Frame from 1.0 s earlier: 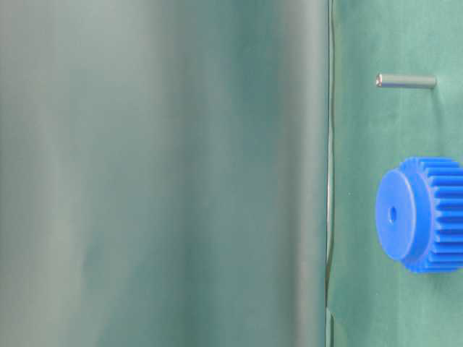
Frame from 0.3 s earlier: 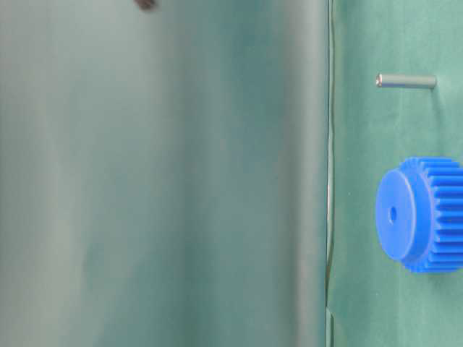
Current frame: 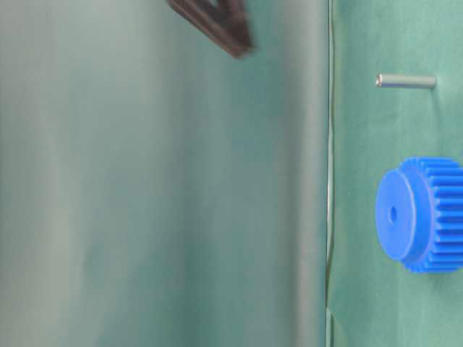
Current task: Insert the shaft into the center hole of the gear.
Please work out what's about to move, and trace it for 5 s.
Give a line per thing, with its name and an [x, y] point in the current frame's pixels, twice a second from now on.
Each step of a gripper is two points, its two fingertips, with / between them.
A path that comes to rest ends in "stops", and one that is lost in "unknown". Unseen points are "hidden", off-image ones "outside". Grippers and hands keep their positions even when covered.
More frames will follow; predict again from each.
silver metal shaft: [406, 81] [406, 81] [406, 81] [401, 83] [335, 94] [304, 123] [332, 161] [359, 200] [337, 214] [326, 219] [333, 222]
robot's right gripper: [230, 91]/[229, 89] [355, 126]/[338, 115] [367, 124]/[354, 115] [365, 120]/[361, 118] [296, 125]/[294, 123] [261, 145]/[260, 142] [260, 234]/[258, 229] [334, 240]/[330, 235] [287, 247]/[285, 242] [321, 253]/[318, 247] [326, 257]/[323, 251]

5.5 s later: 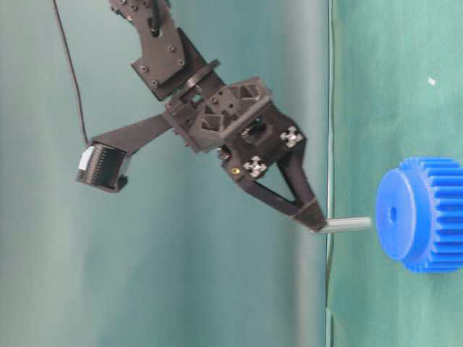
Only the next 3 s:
silver metal shaft: [341, 226] [368, 221] [395, 216] [405, 214] stops
robot's right gripper: [298, 263]/[296, 257] [355, 253]/[352, 247] [347, 254]/[344, 248] [376, 247]/[372, 241] [389, 262]/[367, 229] [339, 265]/[325, 232] [154, 206]/[171, 187]

